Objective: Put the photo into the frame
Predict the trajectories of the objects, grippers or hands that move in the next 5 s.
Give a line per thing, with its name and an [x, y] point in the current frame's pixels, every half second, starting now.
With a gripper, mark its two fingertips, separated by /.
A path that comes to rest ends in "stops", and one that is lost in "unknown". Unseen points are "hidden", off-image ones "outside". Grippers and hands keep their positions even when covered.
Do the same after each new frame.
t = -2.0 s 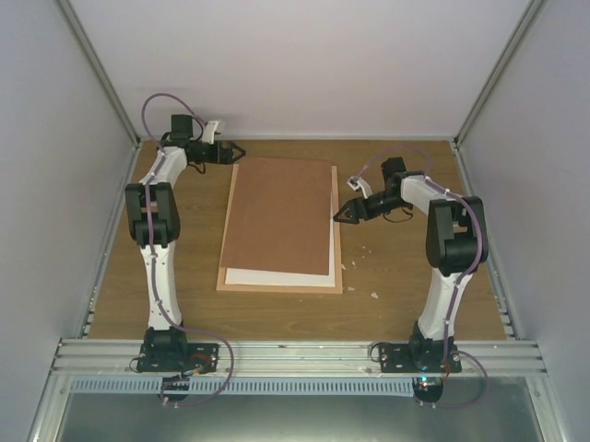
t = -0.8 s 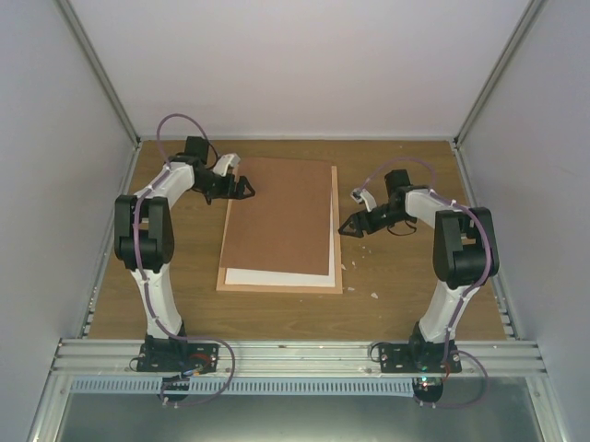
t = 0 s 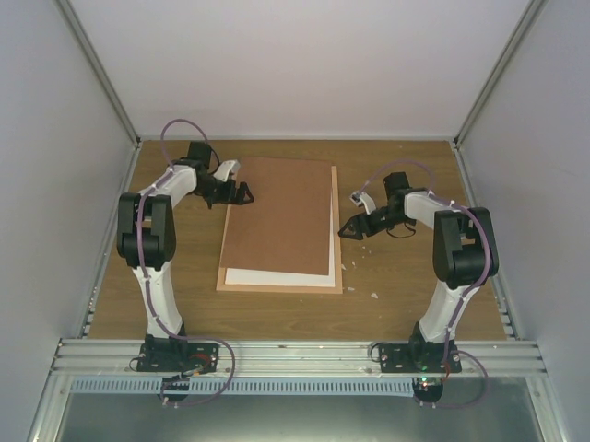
robot's left gripper: [231, 200]/[253, 201] [233, 203]/[255, 205] [234, 205]/[256, 209] [234, 206]/[255, 210] [238, 187]/[259, 202] [257, 224]/[270, 251] [269, 257]/[276, 290] [238, 193]/[259, 211] [227, 171]/[247, 173] [231, 167]/[249, 166] [238, 161]/[253, 159]
robot's right gripper: [339, 234]/[350, 230] [337, 237]/[348, 232] [337, 236]/[347, 232] [337, 236]/[347, 231] [335, 164]/[353, 151] [331, 150]/[355, 135] [319, 149]/[342, 134] [315, 152]/[337, 139] [328, 152]/[346, 151] [326, 160]/[343, 161] [324, 162]/[340, 165]

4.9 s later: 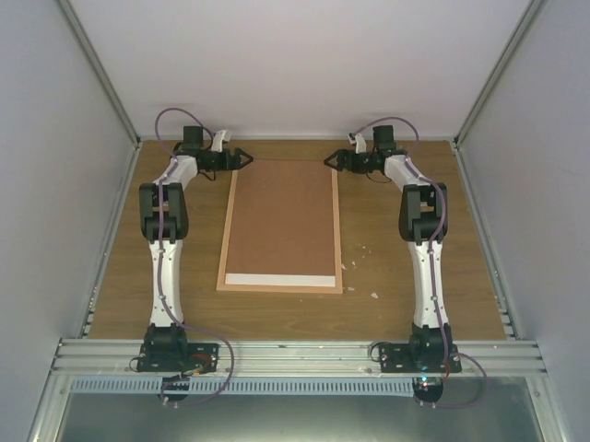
wooden picture frame: [282, 227] [282, 231] [283, 245] stops
brown backing board: [282, 217] [282, 221] [283, 234] [283, 234] [283, 234] [283, 235] [283, 238] [283, 239] [283, 239] stops
white photo sheet: [282, 227] [282, 231] [283, 245] [283, 245] [283, 245] [283, 245] [283, 245] [283, 245] [283, 245] [283, 245] hidden
robot's left gripper: [236, 161]/[252, 159] [240, 166]/[254, 165] [234, 174]/[250, 175] [221, 137]/[245, 148] [250, 146]/[272, 163] [257, 155]/[278, 174] [256, 162]/[276, 181] [256, 162]/[277, 181] [258, 157]/[279, 174] [257, 161]/[278, 178] [258, 163]/[278, 181]
robot's right gripper: [325, 162]/[341, 165] [317, 167]/[331, 169] [319, 177]/[333, 177] [331, 173]/[349, 163] [345, 193]/[364, 184] [350, 196]/[368, 187] stops

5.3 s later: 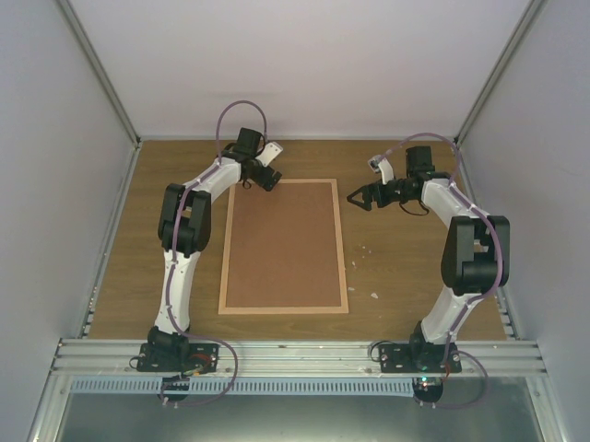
robot's left gripper: [258, 164]/[279, 182] [258, 169]/[279, 186] [255, 164]/[277, 181] [225, 192]/[249, 206] [221, 195]/[245, 207] [221, 194]/[245, 207] [207, 187]/[233, 198] [209, 201]/[235, 212] [211, 200]/[236, 211] [207, 200]/[233, 211] [214, 198]/[239, 211]
robot's right gripper: [348, 199]/[366, 191] [348, 199]/[366, 191] [348, 199]/[365, 190] [319, 213]/[333, 195] [314, 218]/[328, 200] [313, 218]/[327, 200] [309, 223]/[322, 204] [336, 224]/[353, 210] [340, 237]/[356, 225] [338, 237]/[353, 225] [333, 242]/[347, 231]

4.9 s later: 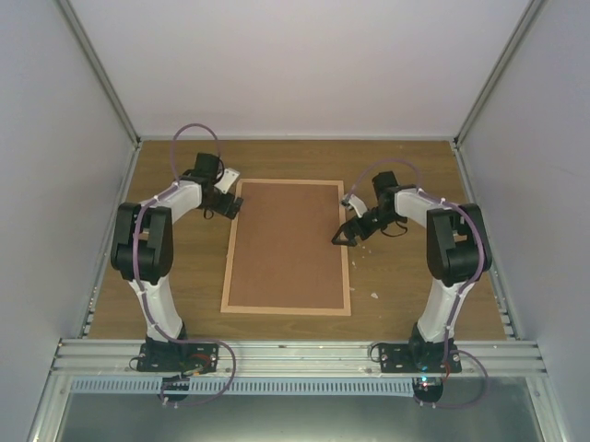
robot's left gripper: [214, 198]/[239, 211] [219, 199]/[243, 215] [236, 214]/[257, 232] [267, 215]/[285, 236] [278, 212]/[295, 234] [276, 212]/[294, 233] [273, 211]/[292, 233] [277, 210]/[295, 230] [240, 209]/[261, 225] [218, 226]/[241, 240] [225, 224]/[247, 239]
robot's right gripper: [332, 242]/[347, 231] [331, 239]/[348, 228] [335, 231]/[354, 218] [333, 233]/[352, 218] [335, 218]/[354, 205] [336, 219]/[355, 206] [336, 196]/[358, 183] [334, 203]/[356, 190] [313, 200]/[332, 181] [289, 219]/[302, 197] [282, 240]/[288, 221]

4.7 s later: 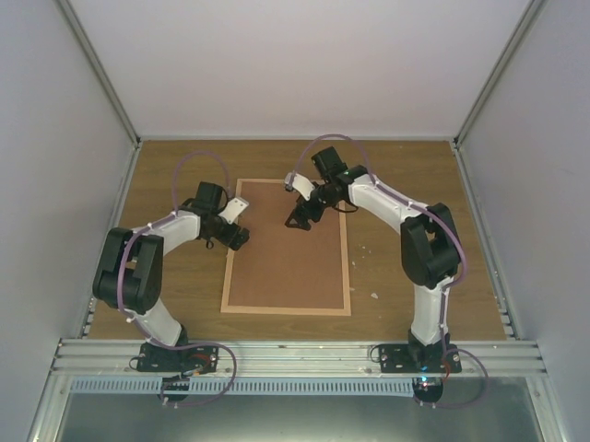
wooden picture frame: [288, 246] [288, 246] [288, 246] [291, 244] [294, 243] [295, 243] [295, 243] [295, 243] [295, 243] [290, 235] [286, 227]
brown backing board: [288, 245] [288, 245] [288, 245] [291, 244] [294, 243] [295, 242] [295, 242] [295, 242] [295, 242] [290, 234] [286, 226]
robot's left gripper: [225, 224]/[247, 240] [224, 226]/[246, 242] [212, 250]/[233, 269] [221, 253]/[240, 276] [224, 255]/[241, 279] [232, 259]/[247, 284] [218, 233]/[238, 255] [219, 222]/[242, 234] [212, 231]/[235, 238] [206, 229]/[226, 230] [216, 223]/[236, 223]
robot's right gripper: [287, 225]/[298, 203] [279, 258]/[284, 238] [266, 271]/[269, 249] [271, 274]/[273, 254] [277, 276]/[279, 256] [277, 276]/[280, 256] [276, 274]/[280, 245] [316, 250]/[330, 225] [293, 307]/[291, 272] [267, 293]/[268, 260] [284, 261]/[292, 229]

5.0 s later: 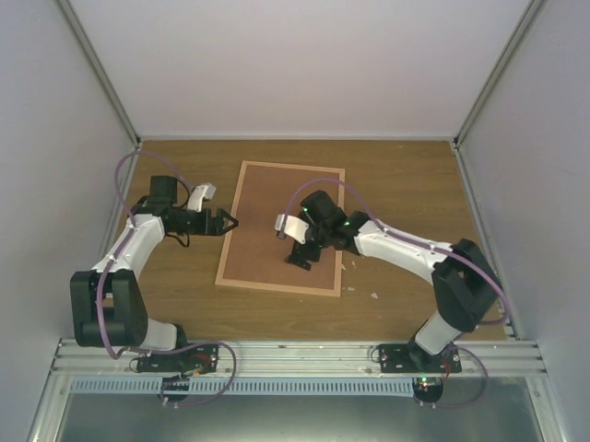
wooden picture frame: [286, 227] [284, 219] [283, 212] [284, 208] [284, 208] [284, 208] [284, 208] [287, 208] [291, 208] stops
brown backing board: [286, 226] [284, 218] [283, 211] [284, 207] [284, 207] [284, 207] [284, 207] [287, 206] [290, 205] [294, 205] [294, 208]
robot's left gripper: [216, 224]/[237, 223] [225, 237]/[244, 232] [222, 246]/[242, 240] [221, 234]/[241, 230] [224, 236]/[244, 232] [224, 236]/[244, 232] [224, 236]/[244, 231] [227, 235]/[246, 230] [232, 232]/[247, 226] [249, 226]/[258, 218] [233, 228]/[252, 219]
robot's right gripper: [286, 262]/[294, 229] [289, 295]/[293, 262] [283, 271]/[291, 242] [285, 271]/[292, 242] [285, 271]/[292, 243] [309, 253]/[322, 225] [322, 257]/[334, 228] [322, 257]/[334, 229] [320, 257]/[333, 228] [289, 252]/[300, 221] [283, 256]/[294, 225]

